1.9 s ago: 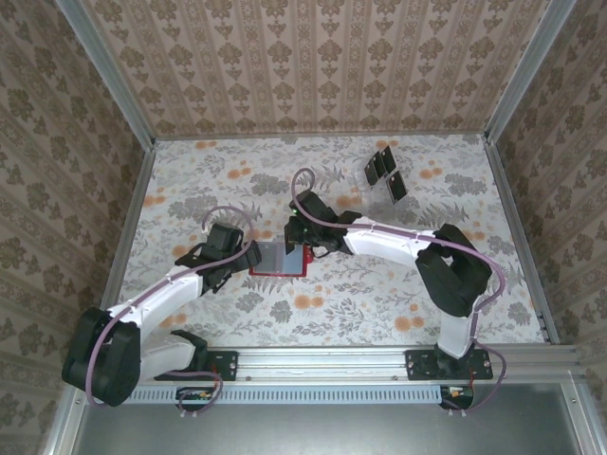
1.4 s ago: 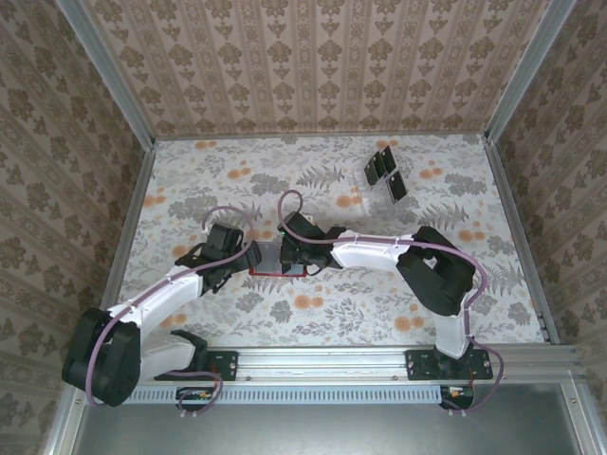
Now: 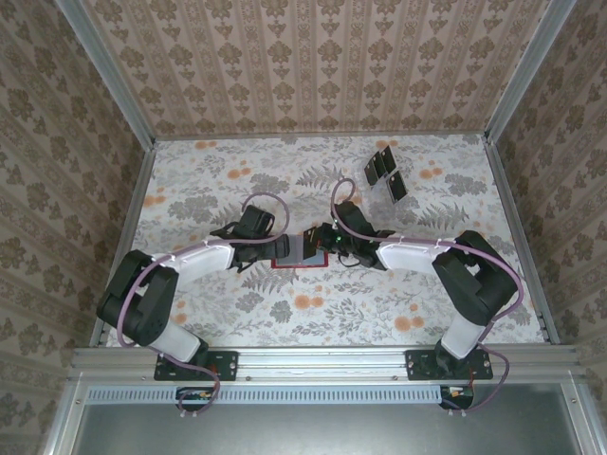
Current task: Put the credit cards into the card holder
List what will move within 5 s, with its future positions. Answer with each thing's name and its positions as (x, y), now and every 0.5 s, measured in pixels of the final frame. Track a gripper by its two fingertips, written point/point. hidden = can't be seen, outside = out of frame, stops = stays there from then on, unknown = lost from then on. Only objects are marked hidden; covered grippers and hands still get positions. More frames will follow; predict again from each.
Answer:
black credit card: (310, 243) (307, 242) (304, 241) (302, 240) (298, 242) (299, 246) (298, 248) (297, 249) (294, 250) stops
robot's left gripper: (250, 247)/(281, 245) (247, 252)/(279, 251) (243, 255)/(275, 252) (243, 255)/(275, 252) (244, 256)/(275, 252) (244, 256)/(275, 252) (244, 256)/(275, 252) (244, 256)/(275, 252) (244, 256)/(275, 252) (240, 257)/(271, 253) (232, 259)/(264, 253)
robot's right gripper: (314, 237)/(315, 237) (314, 234)/(314, 234) (310, 231)/(311, 231) (306, 236)/(307, 236) (303, 238)/(303, 239) (304, 242)/(305, 242) (304, 244)/(305, 244) (303, 246)/(303, 246) (299, 246)/(299, 246) (292, 245)/(298, 248) (294, 248)/(302, 250)

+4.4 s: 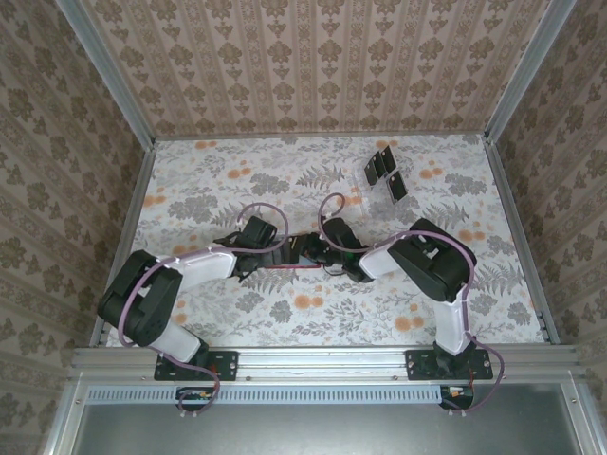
black credit card: (291, 250) (291, 251) (289, 253) (281, 254) stops
robot's left gripper: (242, 256)/(274, 252) (233, 257)/(265, 251) (230, 263)/(262, 257) (230, 263)/(261, 257) (227, 263)/(259, 255) (227, 262)/(258, 253) (230, 262)/(261, 253) (235, 252)/(265, 244) (242, 248)/(272, 240) (255, 246)/(282, 238) (259, 246)/(286, 238)
robot's right gripper: (294, 245)/(297, 247) (292, 247)/(302, 250) (299, 252)/(302, 252) (293, 253)/(294, 253) (289, 254)/(291, 254) (285, 254)/(287, 255) (283, 232)/(299, 234) (304, 248)/(324, 244) (316, 246)/(319, 245) (325, 247)/(326, 247) (320, 248)/(321, 248)

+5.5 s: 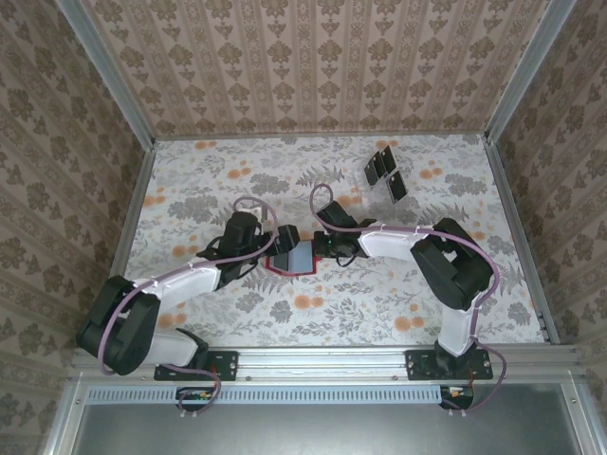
robot's left gripper: (269, 239)/(295, 233) (297, 245)/(324, 242) (293, 241)/(320, 237) (265, 232)/(293, 224) (255, 240)/(283, 232) (255, 248)/(284, 243) (260, 250)/(289, 247) (261, 255)/(292, 255) stops
robot's right gripper: (318, 248)/(319, 248) (336, 229)/(349, 232) (340, 232)/(346, 234) (311, 245)/(312, 245) (309, 256)/(309, 256) (310, 264)/(310, 264) (308, 262)/(309, 262) (305, 258)/(306, 258) (308, 249)/(314, 250) (306, 243)/(320, 243) (307, 247)/(315, 246)

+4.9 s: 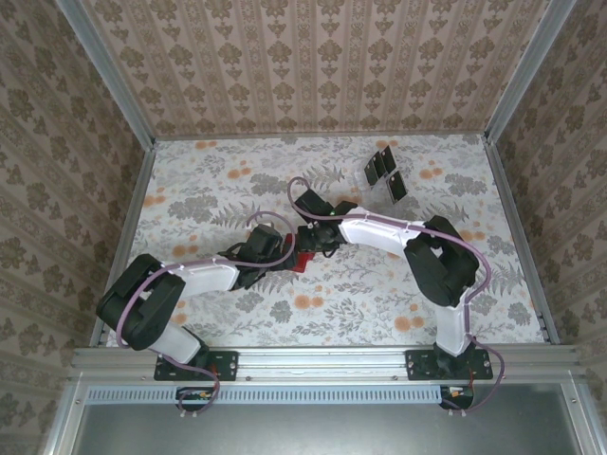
red card holder: (296, 253) (296, 253) (311, 251) stops
robot's left gripper: (260, 255)/(290, 252) (259, 255)/(290, 252) (262, 257)/(292, 252) (270, 261)/(300, 258) (275, 263)/(305, 260) stops
robot's right gripper: (304, 246)/(315, 245) (314, 247)/(315, 247) (329, 237)/(330, 237) (333, 243)/(333, 243) (331, 245)/(331, 245) (327, 246)/(328, 246) (323, 248)/(323, 248) (320, 250)/(320, 250) (323, 250)/(323, 250) (317, 251)/(317, 251) (317, 251)/(318, 251)

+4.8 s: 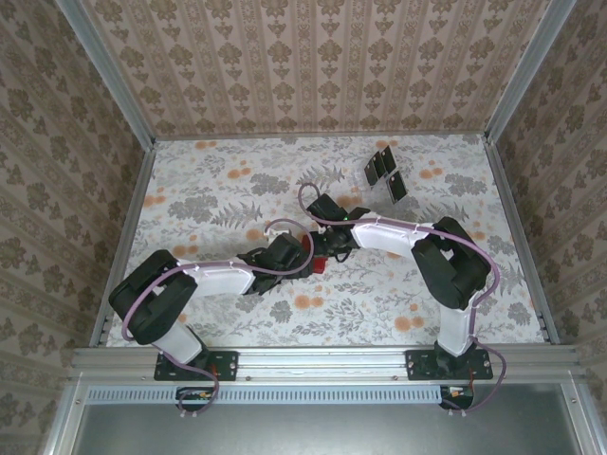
red card holder: (314, 254) (314, 254) (318, 253) (323, 252) stops
robot's left gripper: (274, 263)/(305, 262) (274, 263)/(305, 262) (273, 263)/(304, 262) (274, 262)/(305, 259) (254, 233)/(285, 228) (185, 206)/(221, 198) (165, 218)/(199, 209) (174, 223)/(208, 219) (181, 218)/(214, 216) stops
robot's right gripper: (317, 251)/(318, 251) (316, 252)/(317, 252) (316, 254)/(317, 254) (315, 250)/(335, 248) (311, 189)/(341, 194) (388, 182)/(421, 192) (427, 197)/(461, 208) (421, 206)/(454, 212) (418, 211)/(452, 216) (413, 204)/(446, 208) (411, 206)/(444, 209)

